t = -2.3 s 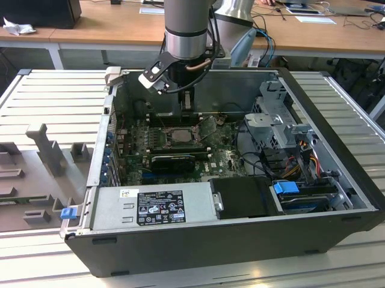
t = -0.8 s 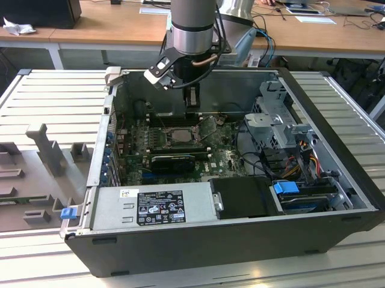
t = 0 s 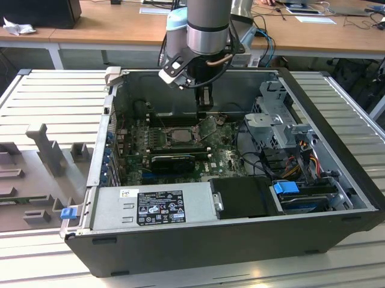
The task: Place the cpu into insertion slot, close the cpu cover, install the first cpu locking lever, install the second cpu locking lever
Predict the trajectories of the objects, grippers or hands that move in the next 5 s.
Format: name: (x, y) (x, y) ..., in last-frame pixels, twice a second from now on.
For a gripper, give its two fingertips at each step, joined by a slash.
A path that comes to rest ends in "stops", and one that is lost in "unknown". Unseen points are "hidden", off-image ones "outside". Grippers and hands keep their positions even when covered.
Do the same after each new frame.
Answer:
gripper: (202, 125)/(202, 125) (208, 124)/(208, 124) (211, 125)/(211, 125) (218, 125)/(218, 125) (223, 127)/(223, 126) (223, 130)/(223, 129) (219, 130)/(219, 130) (216, 130)/(216, 130) (213, 130)/(213, 130) stops

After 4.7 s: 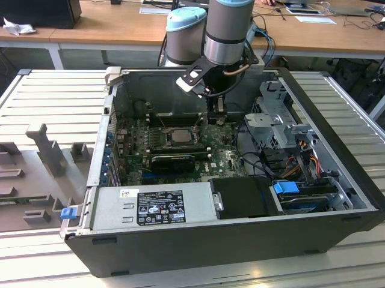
metal CPU socket cover: (202, 126) (201, 126) (201, 126) (200, 125) (200, 125) (199, 125) (198, 125) (197, 125) (196, 126) stops

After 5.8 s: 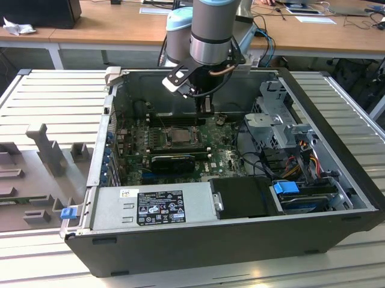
metal CPU socket cover: (191, 126) (189, 128) (187, 130) (185, 132) (182, 134) stops
gripper: (200, 131)/(200, 130) (198, 133)/(198, 132) (196, 136)/(196, 136) (190, 137)/(189, 137) (183, 137)/(183, 137) (180, 137)/(180, 137) (179, 137)/(179, 137) (179, 136)/(179, 135) (179, 134)/(179, 133) (180, 131)/(180, 131) (180, 124)/(180, 124)

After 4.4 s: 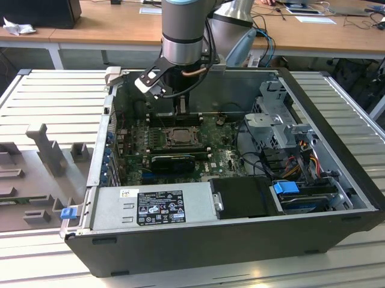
gripper: (180, 131)/(179, 131) (180, 125)/(180, 125) (180, 120)/(180, 120) (180, 117)/(180, 116) stops

